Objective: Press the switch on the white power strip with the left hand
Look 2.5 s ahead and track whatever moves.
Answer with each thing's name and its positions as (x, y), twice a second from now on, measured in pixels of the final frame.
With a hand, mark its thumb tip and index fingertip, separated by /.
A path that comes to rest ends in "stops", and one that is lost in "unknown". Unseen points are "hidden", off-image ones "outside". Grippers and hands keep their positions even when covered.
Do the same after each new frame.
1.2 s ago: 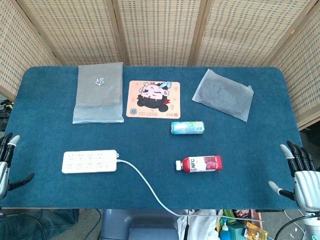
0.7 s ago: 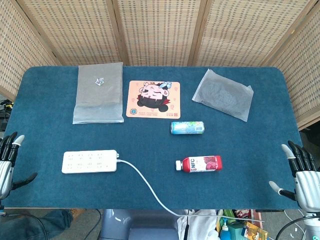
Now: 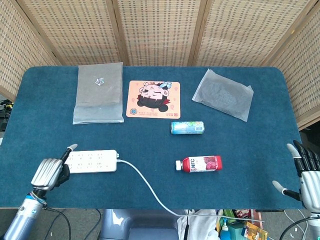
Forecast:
left robot hand: (66, 166)/(77, 145) (85, 165)/(96, 159) (95, 164)/(104, 159) (98, 165)/(107, 160) (98, 164)/(108, 159) (61, 151)/(71, 134)

